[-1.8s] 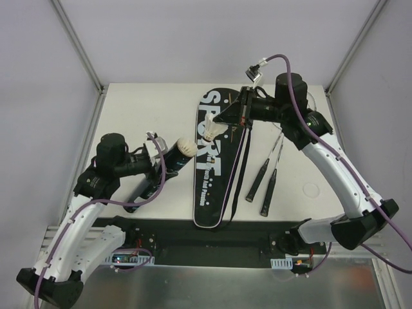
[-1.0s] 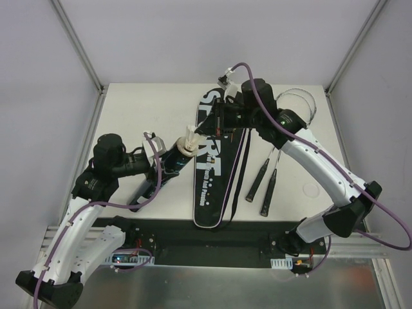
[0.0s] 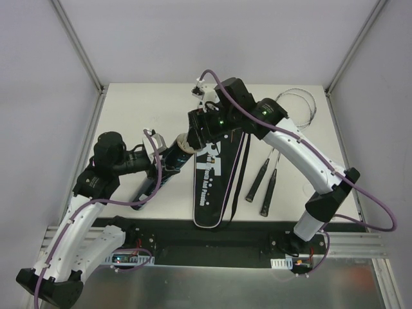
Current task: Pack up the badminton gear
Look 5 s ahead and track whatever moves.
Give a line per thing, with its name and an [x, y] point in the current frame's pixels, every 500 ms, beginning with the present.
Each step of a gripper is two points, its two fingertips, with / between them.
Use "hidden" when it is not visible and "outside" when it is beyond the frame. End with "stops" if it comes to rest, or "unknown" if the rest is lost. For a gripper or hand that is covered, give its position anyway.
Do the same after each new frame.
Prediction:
white feather shuttlecock: [185, 144] [182, 141] [180, 138] [176, 135] [173, 134] [175, 135] [179, 134] [178, 133] [179, 132] [180, 135] [185, 142]
black shuttlecock tube: [162, 172] [161, 171] [160, 170] [158, 169] [156, 170] [158, 174] [162, 177] [163, 177] [163, 176] [164, 177] [165, 180]
clear round tube lid: [311, 190] [311, 190] [311, 190] [311, 190] [311, 190] [311, 190] [311, 190] [311, 190] [309, 189] [289, 174] [251, 147]
robot's left gripper: [173, 151]/[180, 167] [172, 152]/[179, 168] [170, 149]/[178, 164] [162, 144]/[173, 158] [159, 147]/[171, 160] [162, 148]/[174, 160] [167, 150]/[178, 160] [168, 150]/[179, 160] [168, 149]/[179, 159] [168, 150]/[178, 161] [175, 157]/[183, 170]
robot's right gripper: [185, 148]/[196, 143] [176, 153]/[190, 147] [177, 148]/[191, 145] [223, 138]/[240, 137] [256, 165]/[276, 171] [262, 167]/[283, 177] [296, 176]/[309, 191] [305, 181]/[313, 190] [305, 186]/[306, 187] [289, 169]/[289, 169] [249, 142]/[249, 142]

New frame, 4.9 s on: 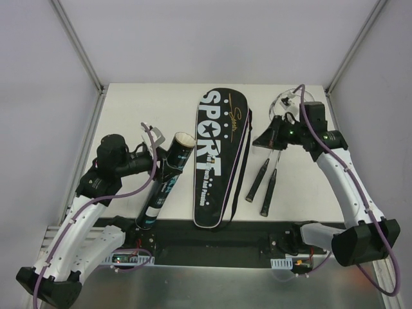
white feather shuttlecock: [184, 141] [192, 152] [192, 156] [196, 159] [197, 159] [197, 160] [195, 160] [189, 153] [181, 144] [183, 148] [184, 157]
black shuttlecock tube: [165, 180] [164, 180] [161, 179] [162, 180] [161, 179] [161, 179] [162, 182] [161, 178] [168, 165] [167, 166] [161, 176]
clear round tube lid: [257, 147] [210, 146] [204, 160] [198, 159] [198, 159] [198, 159] [195, 158] [190, 152] [181, 143] [183, 147] [185, 156]
robot's left gripper: [174, 155]/[182, 168] [177, 159]/[183, 176] [175, 161]/[180, 178] [178, 161]/[182, 178] [178, 162]/[182, 179] [178, 162]/[182, 179] [175, 164]/[181, 180] [172, 160]/[179, 176] [172, 148]/[181, 165] [173, 149]/[181, 167] [171, 158]/[178, 175]
robot's right gripper: [253, 143]/[253, 143] [210, 143]/[210, 143] [203, 161]/[203, 161] [194, 157]/[194, 157] [195, 161]/[195, 161] [195, 163]/[195, 163] [188, 161]/[188, 161] [182, 155]/[182, 155] [170, 146]/[170, 146] [177, 153]/[177, 154] [178, 162]/[179, 163]

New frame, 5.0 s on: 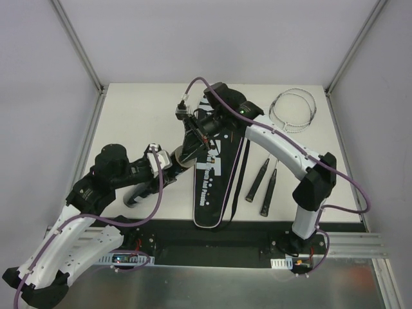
white feather shuttlecock: [184, 158] [182, 159] [179, 151] [174, 137] [167, 125] [161, 127] [160, 130] [159, 126] [159, 125] [160, 124] [162, 123]
black shuttlecock tube: [160, 177] [154, 182] [153, 178] [154, 166] [163, 150] [162, 144] [163, 145] [164, 148] [163, 150] stops
clear round tube lid: [185, 156] [184, 158] [180, 150] [174, 136] [167, 123] [160, 125] [160, 128] [159, 124] [158, 123] [160, 122] [162, 122]
robot's left gripper: [170, 159]/[177, 176] [166, 165]/[174, 181] [165, 159]/[175, 174] [161, 143]/[175, 156] [169, 120]/[184, 131] [156, 127]/[171, 141] [160, 128]/[174, 144] [159, 128]/[174, 141] [158, 130]/[173, 144] stops
robot's right gripper: [178, 163]/[179, 163] [176, 165]/[177, 166] [173, 158]/[173, 159] [164, 139]/[164, 139] [156, 124]/[156, 124] [165, 120]/[165, 124] [179, 122]/[182, 127] [185, 120]/[194, 125] [166, 112]/[177, 114] [172, 95]/[182, 98] [161, 107]/[161, 107]

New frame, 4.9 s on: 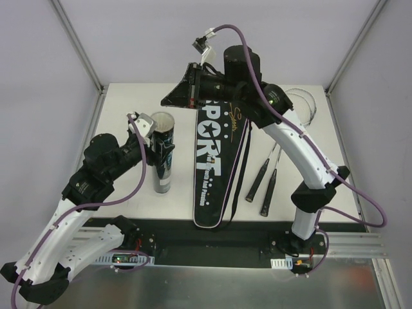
black shuttlecock tube: [162, 152] [162, 154] [162, 149] [134, 140] [125, 132] stops
clear round tube lid: [162, 122] [164, 124] [170, 113] hidden hidden hidden [140, 97] stops
robot's left gripper: [158, 131]/[173, 143] [159, 135]/[173, 147] [156, 130]/[172, 139] [140, 103]/[154, 110] [128, 105]/[141, 111] [127, 109]/[146, 115] [176, 110]/[195, 118] [213, 166]/[227, 176] [203, 180]/[218, 186] [214, 179]/[224, 184] [201, 179]/[215, 187]
robot's right gripper: [162, 102]/[162, 102] [157, 110]/[157, 110] [221, 103]/[221, 103] [265, 152]/[265, 152] [278, 152]/[278, 152] [273, 161]/[275, 162] [264, 176]/[284, 183] [252, 194]/[269, 202] [232, 203]/[238, 205] [243, 180]/[252, 184] [238, 167]/[249, 170]

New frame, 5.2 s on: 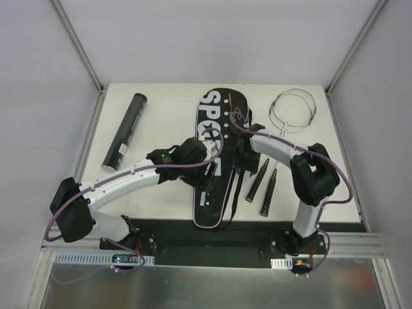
black SPORT racket bag: [220, 154] [220, 154] [217, 156] [217, 157] [217, 155] [217, 152] [215, 149] stops
robot's left gripper: [197, 181]/[211, 188] [196, 181]/[210, 189] [218, 176]/[233, 186] [232, 173]/[234, 175] [222, 164]/[232, 170] [226, 161]/[227, 161] [229, 153]/[230, 154] [230, 154]/[230, 154] [230, 154]/[230, 154] [230, 154]/[231, 154] [224, 158]/[224, 159]
robot's right gripper: [240, 173]/[250, 175] [244, 178]/[244, 178] [233, 168]/[233, 168] [229, 164]/[229, 164] [230, 160]/[230, 160] [238, 149]/[247, 159] [241, 159]/[246, 165] [226, 160]/[231, 165] [220, 171]/[224, 177] [218, 174]/[222, 180] [220, 169]/[220, 169]

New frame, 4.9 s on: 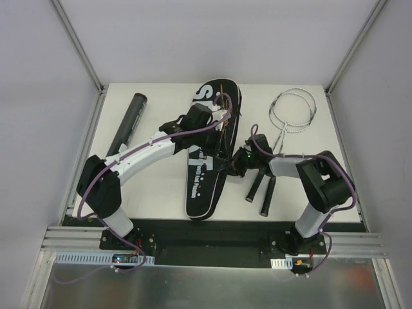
black SPORT racket bag: [212, 147] [219, 150] [227, 151] [232, 149] [230, 146] [222, 144] [213, 141] [214, 141] [213, 140] [212, 140] [211, 135]
badminton racket with black handle: [277, 143] [277, 143] [277, 143] [277, 143] [277, 143] [277, 143] [277, 143] [277, 143] [277, 142] [277, 141] [278, 158]
robot's left gripper: [228, 157]/[229, 158] [209, 152]/[212, 152] [213, 153]/[230, 162] [215, 153]/[232, 167] [222, 156]/[223, 157] [205, 155]/[206, 155] [197, 149]/[198, 150] [199, 150]/[200, 151] [200, 150]/[201, 150] [199, 149]/[200, 149] [198, 146]/[199, 146]
robot's right gripper: [218, 170]/[218, 170] [223, 157]/[223, 157] [228, 157]/[228, 157] [230, 152]/[230, 152] [231, 148]/[234, 152] [255, 145]/[268, 158] [263, 147]/[278, 155] [270, 139]/[278, 144] [272, 142]/[277, 144] [277, 142]/[277, 142] [278, 161]/[278, 161]

